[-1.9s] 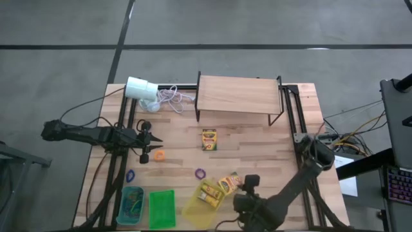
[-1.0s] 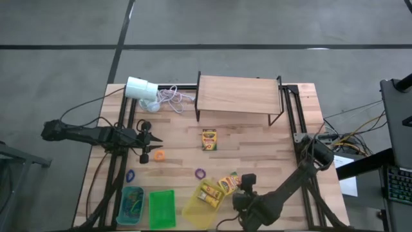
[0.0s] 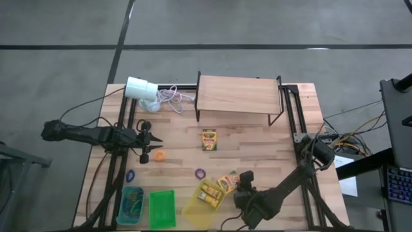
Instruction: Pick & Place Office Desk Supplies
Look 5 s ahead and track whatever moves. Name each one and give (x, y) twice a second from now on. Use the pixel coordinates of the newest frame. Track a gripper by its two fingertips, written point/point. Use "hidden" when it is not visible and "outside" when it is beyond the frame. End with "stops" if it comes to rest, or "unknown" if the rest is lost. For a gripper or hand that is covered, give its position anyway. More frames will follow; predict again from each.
robot's right gripper: (238, 188)/(237, 184) (238, 187)/(237, 186) (237, 187)/(237, 187) (237, 187)/(237, 187) (236, 189)/(236, 185) (235, 191)/(236, 185) (233, 191)/(233, 184) (237, 180)/(242, 174) (244, 170)/(248, 164) (243, 168)/(248, 162) (231, 181)/(234, 175)

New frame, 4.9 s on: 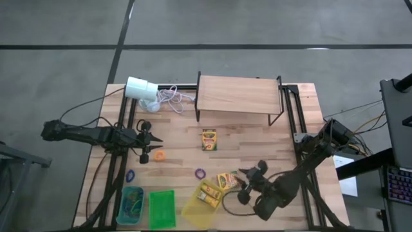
yellow crayon box: (229, 180) (229, 180) (229, 180) (229, 177) (231, 168) (231, 156) stops
robot's right gripper: (235, 175)/(239, 170) (226, 179)/(229, 175) (230, 180)/(233, 177) (230, 178)/(233, 176) (235, 164)/(238, 163) (236, 147)/(238, 147) (230, 144)/(232, 143) (239, 146)/(241, 145) (243, 144)/(245, 143) (244, 144)/(246, 143) (244, 147)/(247, 146)

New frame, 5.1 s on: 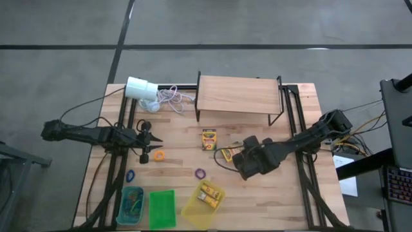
robot's left gripper: (163, 142)/(163, 146) (163, 142)/(163, 146) (163, 142)/(163, 146) (163, 142)/(163, 146) (163, 143)/(163, 147) (165, 142)/(166, 145) (165, 142)/(166, 144) (173, 144)/(174, 146) (193, 147)/(194, 150) (208, 154)/(210, 157) (217, 154)/(220, 156)

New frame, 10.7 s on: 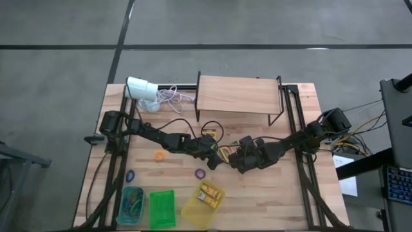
robot's left gripper: (216, 153)/(223, 162) (214, 153)/(222, 162) (214, 153)/(222, 162) (214, 157)/(225, 157) (215, 155)/(225, 155) (217, 154)/(227, 153) (219, 154)/(228, 151) (221, 157)/(232, 156) (217, 157)/(228, 156) stops

